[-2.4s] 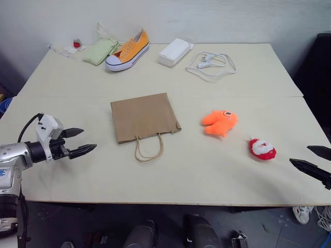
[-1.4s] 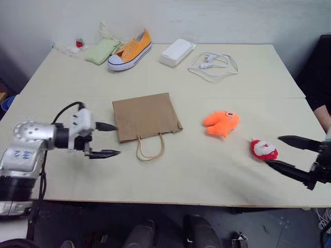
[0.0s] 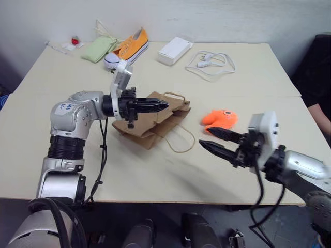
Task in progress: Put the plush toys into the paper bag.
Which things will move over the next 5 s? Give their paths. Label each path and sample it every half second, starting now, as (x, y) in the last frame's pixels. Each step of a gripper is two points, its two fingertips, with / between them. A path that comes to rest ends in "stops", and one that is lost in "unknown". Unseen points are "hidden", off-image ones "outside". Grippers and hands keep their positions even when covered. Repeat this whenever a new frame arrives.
brown paper bag: (151, 120) (152, 125) (152, 128) (151, 127) (151, 125) (154, 127) (156, 128) (156, 129) (155, 129) (151, 126) (146, 126)
orange plush toy: (219, 121) (218, 121) (213, 119) (212, 118) (210, 118) (212, 118) (214, 119) (214, 119) (211, 121) (182, 122) (160, 123)
red and white Santa plush toy: hidden (259, 147) (255, 144) (253, 143) (252, 142) (254, 143) stops
left gripper: (169, 104)/(169, 105) (172, 101)/(172, 103) (178, 90)/(178, 92) (177, 80)/(177, 81) (174, 69)/(174, 71) (173, 80)/(173, 81) (172, 90)/(172, 91) (172, 94)/(172, 95) (171, 93)/(171, 95) (173, 94)/(173, 95) (174, 93)/(174, 95)
right gripper: (206, 129)/(198, 141) (162, 129)/(160, 133) (151, 129)/(148, 136) (148, 130)/(145, 137) (146, 129)/(144, 136) (146, 132)/(145, 136) (197, 122)/(193, 126) (216, 114)/(212, 119) (216, 114)/(212, 118) (184, 115)/(181, 118) (163, 111)/(156, 119)

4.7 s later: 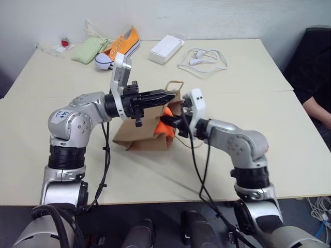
brown paper bag: (149, 125) (144, 127) (148, 127) (149, 123) (141, 123) (138, 122) (134, 128) (135, 134) (132, 135) (129, 136) (157, 124)
orange plush toy: (164, 123) (158, 122) (160, 124) (160, 122) (152, 124) (149, 120) (141, 124) (142, 127) (140, 128) (138, 129) (165, 117)
red and white Santa plush toy: (255, 144) (255, 144) (257, 145) (259, 144) (224, 112) (156, 104) (144, 103) hidden hidden hidden hidden
left gripper: (175, 95)/(175, 96) (174, 92)/(174, 94) (168, 90)/(168, 91) (163, 79)/(163, 80) (154, 76)/(154, 78) (160, 82)/(160, 83) (161, 85)/(161, 86) (158, 84)/(158, 85) (149, 83)/(149, 85) (141, 83)/(141, 85) (156, 83)/(156, 85)
right gripper: (163, 116)/(160, 118) (162, 107)/(154, 119) (261, 130)/(238, 136) (263, 138)/(250, 146) (224, 112)/(220, 116) (156, 104)/(151, 109) (150, 103)/(147, 114) (156, 109)/(158, 121) (162, 114)/(163, 121) (168, 119)/(167, 120) (190, 109)/(189, 111)

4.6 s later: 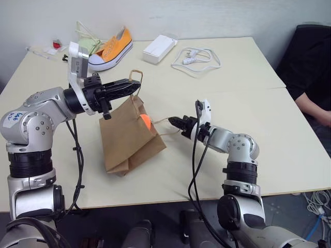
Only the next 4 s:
brown paper bag: (130, 136) (164, 122) (192, 110) (195, 111) (198, 110) (197, 108) (201, 103) (207, 121) (209, 131)
orange plush toy: (138, 129) (171, 114) (199, 103) (202, 104) (205, 104) (203, 102) (208, 98) (218, 117) (221, 128)
red and white Santa plush toy: hidden hidden (186, 111) (188, 110) (191, 111) (189, 108) (193, 103) hidden hidden
left gripper: (141, 83)/(141, 85) (160, 83)/(160, 85) (174, 86)/(175, 89) (153, 93)/(159, 109) (168, 115)/(175, 135) (174, 115)/(185, 134) (179, 110)/(189, 120) (181, 118)/(184, 121) (174, 122)/(174, 128)
right gripper: (169, 118)/(168, 119) (195, 107)/(194, 108) (218, 96)/(213, 100) (244, 90)/(223, 106) (213, 124)/(204, 131) (192, 132)/(190, 134) (188, 132)/(187, 133) (222, 164)/(220, 165) (263, 159)/(259, 162)

